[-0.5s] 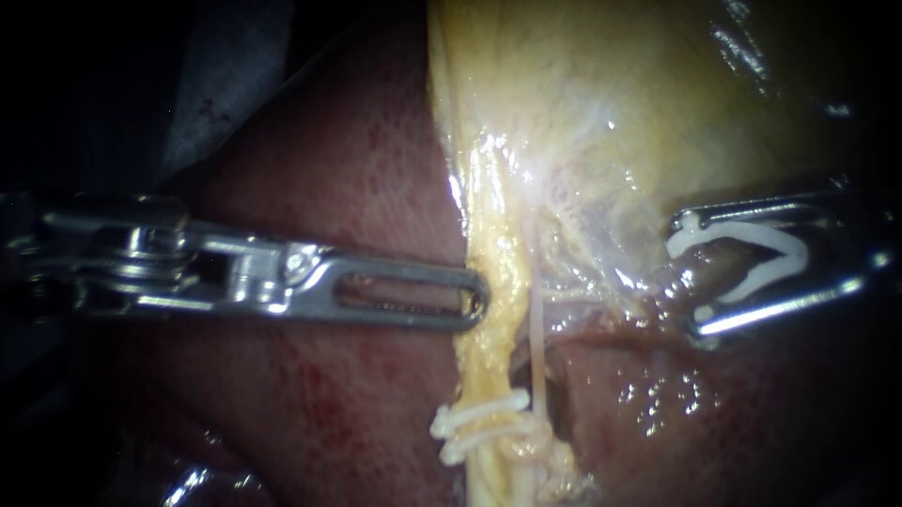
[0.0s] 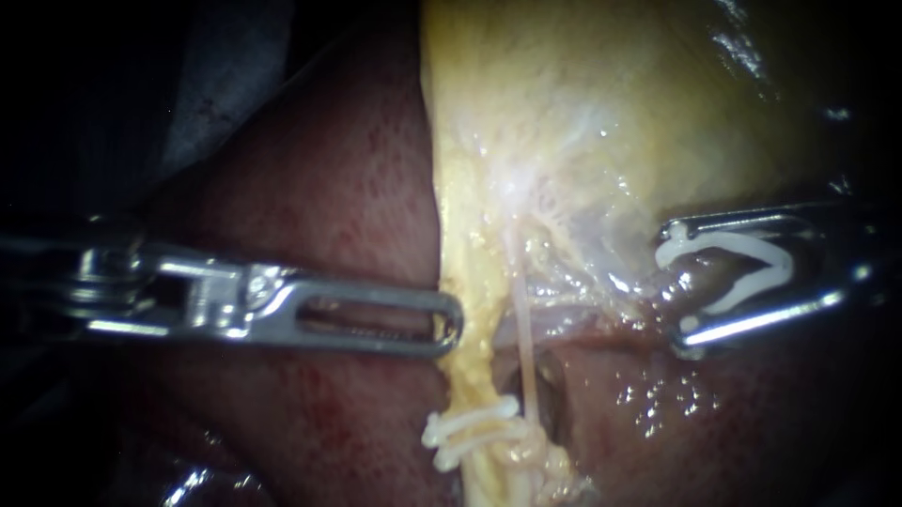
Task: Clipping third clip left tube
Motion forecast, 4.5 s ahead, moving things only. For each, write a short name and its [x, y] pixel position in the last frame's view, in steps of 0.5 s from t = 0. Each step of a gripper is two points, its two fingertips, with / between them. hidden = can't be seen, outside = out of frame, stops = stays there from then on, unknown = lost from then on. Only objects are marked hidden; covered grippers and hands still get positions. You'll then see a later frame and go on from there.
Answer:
white surgical clip: [724, 277] [659, 323] [593, 369] [538, 393] [489, 404] [454, 414] [436, 417] [428, 403] [423, 389] [417, 383]
yellowish tissue duct: [475, 352] [462, 355] [449, 358] [444, 360] [443, 361] [441, 362] [440, 362] [444, 360] stops
left gripper: [461, 325]/[454, 320] [444, 329]/[436, 326] [427, 334]/[417, 331] [423, 337]/[413, 334] [427, 339]/[415, 336] stops
right gripper: [664, 231]/[678, 346] [603, 277]/[609, 387] [542, 323]/[539, 427] [494, 346]/[480, 447] [460, 358]/[429, 459] [431, 373]/[396, 469] [401, 382]/[378, 470] [381, 374]/[370, 455] [374, 370]/[364, 434] [371, 380]/[364, 417]

